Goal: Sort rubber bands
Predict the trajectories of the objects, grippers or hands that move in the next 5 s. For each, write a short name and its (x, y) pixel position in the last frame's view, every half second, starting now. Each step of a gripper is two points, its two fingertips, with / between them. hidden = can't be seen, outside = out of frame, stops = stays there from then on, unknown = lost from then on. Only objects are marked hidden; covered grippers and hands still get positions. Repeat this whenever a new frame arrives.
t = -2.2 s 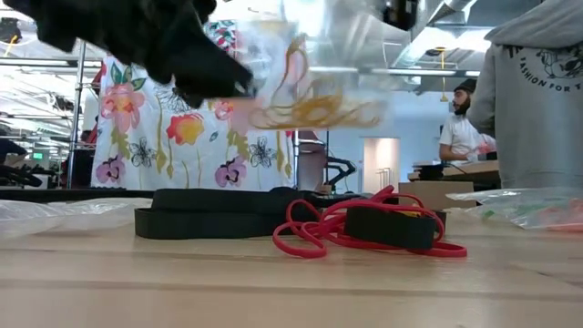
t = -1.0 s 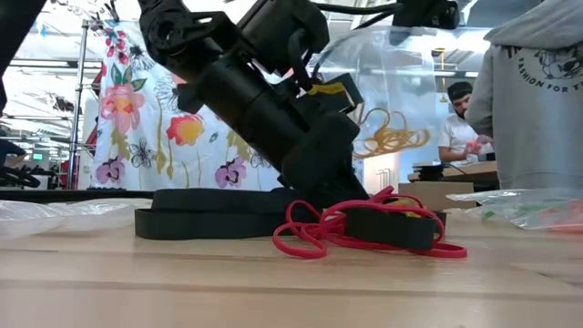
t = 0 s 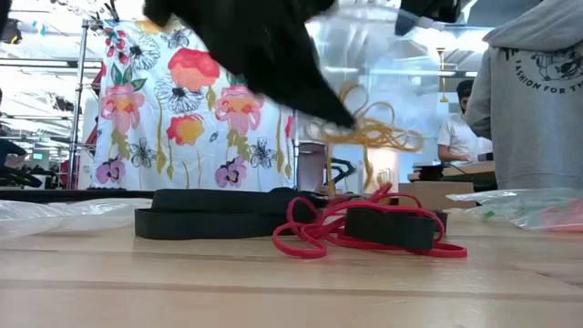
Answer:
clear zip bag with yellow rubber bands: (366, 80) (343, 75) (340, 73) (355, 100) (352, 147) (311, 143) stops
thin yellow rubber band: (349, 159) (292, 35) hidden hidden (317, 40) (288, 48) (286, 45) (288, 50) (293, 52) (299, 56) (297, 61)
robot's left gripper: (352, 128)/(352, 128) outside outside outside outside outside outside (307, 1)/(307, 1) (304, 11)/(304, 11) (307, 10)/(307, 10) (306, 30)/(306, 30)
robot's right gripper: (400, 32)/(400, 33) (368, 24)/(369, 25) (369, 22)/(370, 23) (380, 36)/(380, 37) (364, 103)/(364, 104) (338, 98)/(338, 99) (338, 98)/(338, 99) stops

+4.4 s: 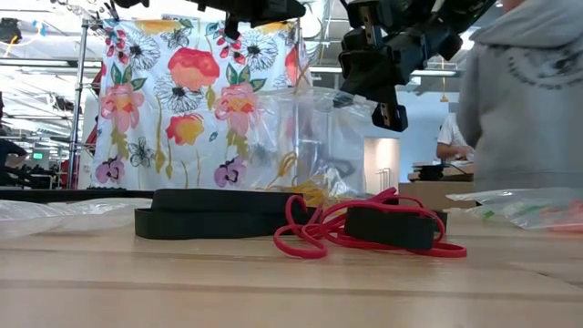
thin yellow rubber band: (299, 55) (297, 60) (296, 64) (292, 62) (289, 52) (290, 48) (292, 44) (294, 47) (298, 62) (305, 71) (302, 70)
robot's left gripper: (305, 11)/(305, 11) (306, 26)/(306, 26) (308, 23)/(308, 23) (304, 31)/(304, 31) (309, 2)/(309, 2) outside outside outside (305, 23)/(305, 23) (301, 37)/(301, 37) (306, 32)/(306, 32)

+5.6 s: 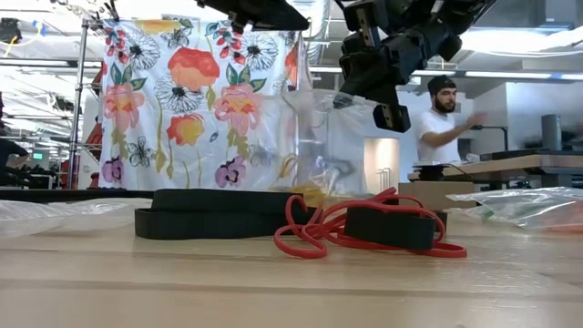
clear zip bag with yellow rubber bands: (310, 149) (310, 149) (310, 149) (311, 149) (313, 150) (315, 152) (317, 153) (319, 154) stops
thin yellow rubber band: (301, 73) (303, 73) (303, 84) (301, 96) (304, 118) (307, 136) (306, 147) (307, 154) (309, 162) stops
robot's left gripper: (308, 26)/(308, 26) (312, 24)/(312, 24) (305, 39)/(309, 36) (300, 52)/(305, 49) (270, 93)/(274, 93) (236, 147)/(241, 147) (237, 140)/(241, 136) (236, 130)/(229, 120) (213, 181)/(204, 180) (219, 182)/(218, 185) (215, 221)/(214, 224)
robot's right gripper: (335, 102)/(335, 104) (335, 102)/(335, 103) (335, 102)/(335, 103) (335, 102)/(335, 103) (336, 101)/(336, 103) (345, 113)/(345, 114) (340, 113)/(341, 115) (340, 116)/(341, 117) (345, 122)/(346, 123) stops

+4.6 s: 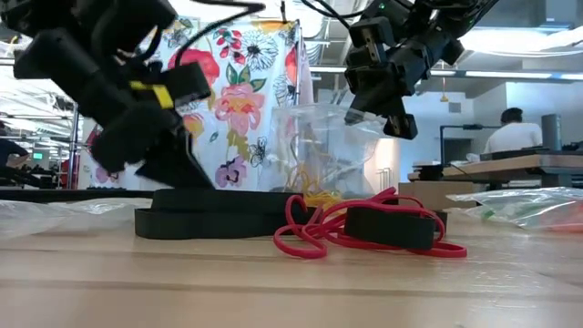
thin yellow rubber band: hidden hidden hidden hidden hidden hidden hidden hidden hidden (241, 87) (279, 66)
wide black rubber band: (228, 201) (225, 202) (216, 201) (218, 200) (219, 202) (220, 204) (225, 205) (230, 205) stops
robot's left gripper: (214, 195)/(214, 199) (216, 219)/(214, 222) (213, 227)/(212, 226) (221, 222)/(220, 224) (214, 35)/(214, 35) (220, 89)/(220, 90) (226, 205)/(225, 215) (211, 247)/(208, 251) (224, 180)/(224, 180) outside outside

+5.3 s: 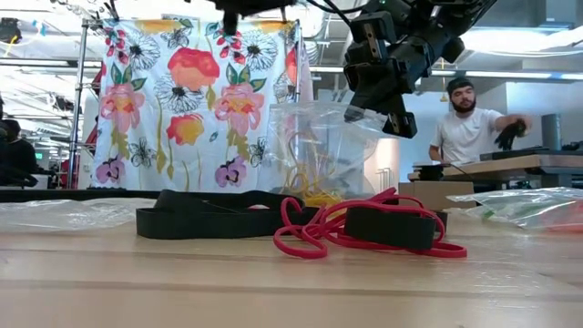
thin yellow rubber band: (302, 53) (306, 60) (314, 47) (315, 41) (312, 54) (307, 78) (303, 102) (302, 123) (312, 148) (310, 151) (317, 155)
robot's left gripper: (297, 1)/(297, 1) (314, 16)/(314, 16) outside (311, 1)/(311, 1) outside (310, 21)/(310, 21) (312, 52)/(312, 52) (306, 73)/(306, 73) (317, 102)/(317, 102) (315, 94)/(317, 91) (284, 46)/(285, 36)

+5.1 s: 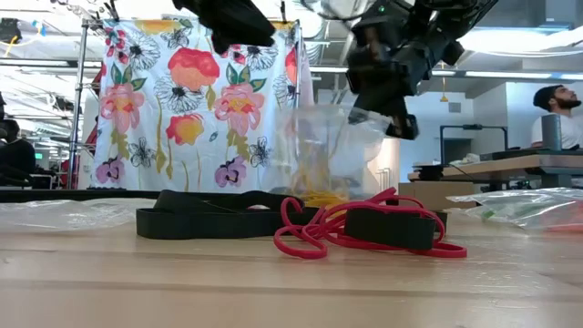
clear zip bag with yellow rubber bands: (328, 158) (332, 160) (346, 171) (326, 187) (305, 202) (305, 202) (305, 202) (305, 202) (305, 202) (293, 156) (278, 97)
thin yellow rubber band: (314, 170) (318, 174) (333, 185) hidden hidden hidden hidden hidden hidden hidden hidden
thin yellow rubber band: (319, 157) (327, 162) (350, 176) hidden hidden hidden hidden hidden hidden hidden hidden
robot's left gripper: (274, 45)/(275, 35) (242, 75)/(243, 69) (204, 118)/(199, 110) (199, 137)/(194, 129) (203, 133)/(198, 125) (197, 134)/(191, 127) (199, 174)/(193, 177) (214, 193)/(208, 200) (203, 206)/(199, 214) (233, 147)/(233, 147) outside
robot's right gripper: (350, 120)/(351, 121) (355, 123)/(355, 124) (379, 145)/(380, 146) (330, 111)/(330, 112) (305, 9)/(304, 11) (308, 16)/(307, 18) outside (302, 14)/(302, 16) (305, 29)/(305, 30) (318, 27)/(318, 29) (388, 1)/(387, 3)

